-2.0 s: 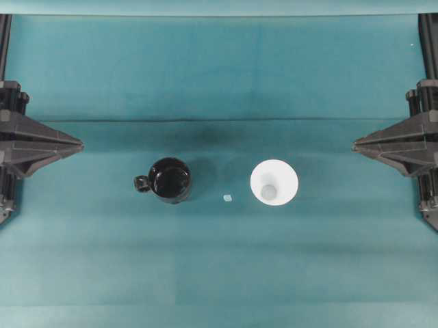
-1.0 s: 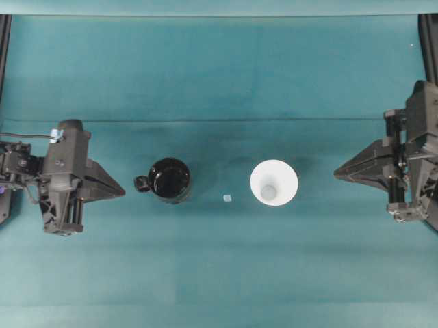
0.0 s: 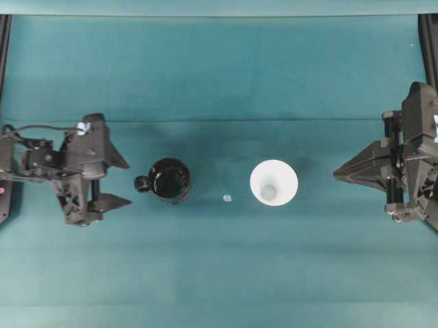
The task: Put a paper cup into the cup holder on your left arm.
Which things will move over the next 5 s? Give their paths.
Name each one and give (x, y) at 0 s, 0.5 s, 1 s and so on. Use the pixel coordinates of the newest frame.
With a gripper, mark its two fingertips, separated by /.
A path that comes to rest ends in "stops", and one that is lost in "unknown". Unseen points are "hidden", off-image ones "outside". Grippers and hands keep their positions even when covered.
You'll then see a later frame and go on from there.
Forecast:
black cup holder with handle: (168, 180) (169, 180) (170, 180) (171, 180) (189, 180) (208, 179) (223, 180) (223, 187) (223, 180) stops
robot's left gripper: (134, 164)/(135, 206) (151, 167)/(152, 207) (154, 170)/(155, 197) (156, 177)/(156, 190) (189, 170)/(188, 184) (206, 173)/(205, 186) (209, 178)/(209, 191) (209, 185)/(208, 198) (209, 177)/(208, 190) stops

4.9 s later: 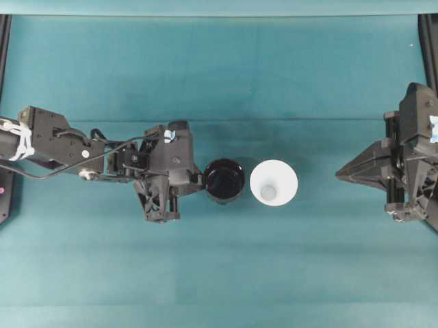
white paper cup: (274, 182) (274, 182) (274, 182) (274, 182) (274, 182) (274, 182) (274, 182) (274, 182) (273, 186) (274, 164) (242, 157)
robot's left gripper: (207, 178)/(207, 191) (207, 166)/(207, 205) (207, 165)/(207, 205) (201, 165)/(201, 205) (201, 163)/(201, 204) (186, 163)/(186, 203) (165, 168)/(167, 208) (159, 169)/(161, 209) stops
robot's right gripper: (341, 175)/(341, 172) (340, 175)/(340, 173) (335, 179)/(335, 176) (297, 177)/(301, 160) (303, 152)/(308, 138) (300, 166)/(314, 127) (281, 174)/(295, 136) (271, 179)/(284, 144) (271, 168)/(272, 168) (285, 157)/(285, 157) (243, 137)/(243, 137)

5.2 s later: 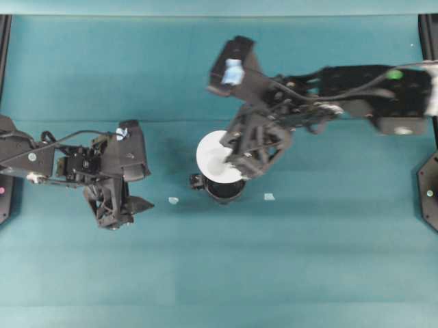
black cup holder with handle: (222, 181) (222, 179) (223, 179) (224, 178) (224, 179) (228, 174) (235, 167) stops
white paper cup: (222, 157) (222, 163) (224, 166) (225, 170) (226, 172) (231, 167) (238, 160) stops
robot's right gripper: (227, 140)/(227, 140) (227, 145)/(228, 145) (237, 151)/(237, 151) (235, 157)/(235, 157) (235, 162)/(236, 159) (232, 178)/(250, 142) (247, 171)/(265, 133) (265, 181)/(279, 140) (293, 181)/(304, 139) (298, 182)/(308, 141) (301, 184)/(312, 143)

